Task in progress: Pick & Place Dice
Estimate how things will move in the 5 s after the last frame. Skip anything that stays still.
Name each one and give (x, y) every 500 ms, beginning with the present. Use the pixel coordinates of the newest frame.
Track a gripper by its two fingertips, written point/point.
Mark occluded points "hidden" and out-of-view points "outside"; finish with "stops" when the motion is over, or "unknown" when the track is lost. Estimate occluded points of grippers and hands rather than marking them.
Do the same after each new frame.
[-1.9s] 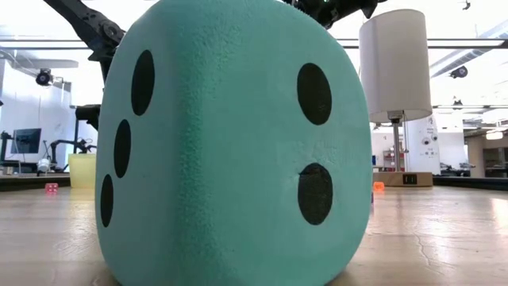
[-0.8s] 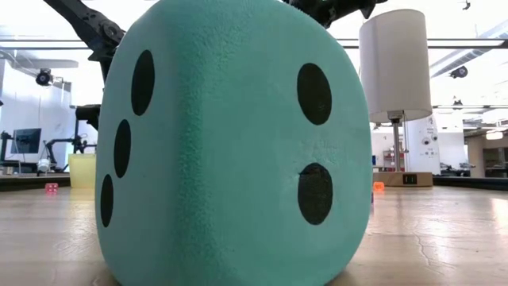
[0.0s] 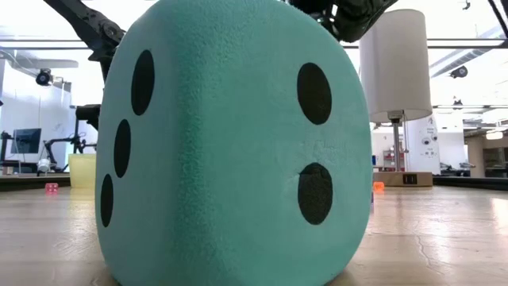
robot's left gripper: (113, 145)/(145, 144) (113, 145)/(145, 144) (114, 146)/(146, 145) (114, 146)/(146, 145) (118, 148)/(151, 144) (116, 139)/(148, 134) (115, 132)/(147, 125) (120, 131)/(151, 123) (126, 130)/(156, 120) stops
robot's right gripper: (209, 57)/(209, 58) (197, 67)/(198, 67) (190, 82)/(191, 83) (184, 74)/(185, 75) (165, 91)/(167, 91) (145, 102)/(147, 102) (139, 101)/(141, 101) (146, 105)/(147, 105) (149, 114)/(151, 113) (153, 113)/(154, 113) (143, 111)/(145, 110)

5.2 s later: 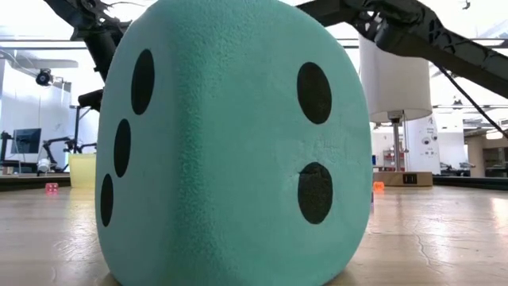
robot's left gripper: (124, 129)/(153, 121) (124, 129)/(153, 121) (131, 139)/(156, 134) (158, 135)/(178, 129) (159, 153)/(179, 153) (151, 150)/(172, 155) (144, 150)/(166, 157) (132, 152)/(154, 160) (137, 134)/(159, 138) (137, 114)/(154, 114) (133, 100)/(140, 92)
robot's right gripper: (140, 106)/(141, 105) (151, 90)/(152, 90) (182, 55)/(183, 55) (191, 36)/(191, 37) (191, 36)/(191, 36) (190, 34)/(190, 35) (190, 34)/(190, 35) (190, 34)/(190, 35) (202, 16)/(202, 17) outside outside

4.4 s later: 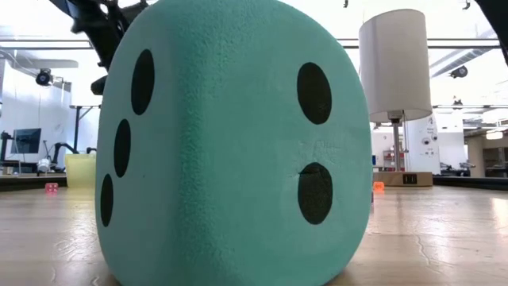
robot's left gripper: (138, 117)/(157, 119) (138, 101)/(147, 95) (94, 90)/(86, 66) (23, 64)/outside outside outside outside outside outside outside outside
robot's right gripper: outside outside outside (305, 0)/(303, 2) (315, 7)/(313, 9) (317, 16)/(315, 18) outside outside stops

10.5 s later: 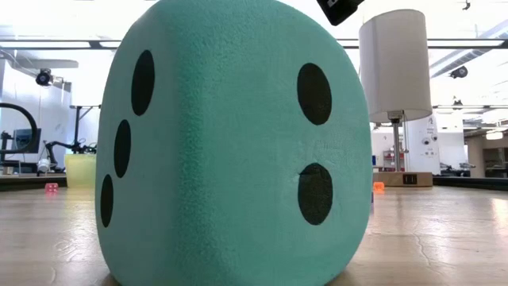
orange foam die: hidden hidden hidden hidden hidden hidden hidden (0, 94) (58, 97) hidden hidden
robot's left gripper: outside outside outside outside outside outside outside outside (75, 86)/(91, 59) (130, 102)/(152, 90) (135, 105)/(157, 100)

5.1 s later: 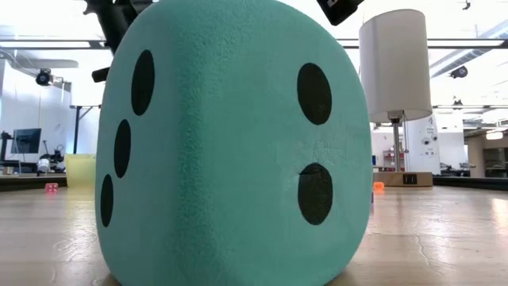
robot's left gripper: (137, 108)/(159, 102) (143, 129)/(165, 127) (141, 140)/(165, 140) (140, 140)/(166, 141) (141, 142)/(168, 141) (138, 141)/(169, 141) (136, 133)/(165, 133) (145, 99)/(172, 90) (142, 81)/(155, 54) (132, 79)/(131, 51) (134, 78)/(131, 50)
robot's right gripper: outside outside (296, 8)/(295, 9) (296, 8)/(295, 9) (296, 8)/(295, 9) (296, 8)/(295, 9) (296, 8)/(295, 10) (296, 8)/(295, 10) (295, 8)/(295, 9) (294, 6)/(293, 7) (307, 15)/(306, 17)

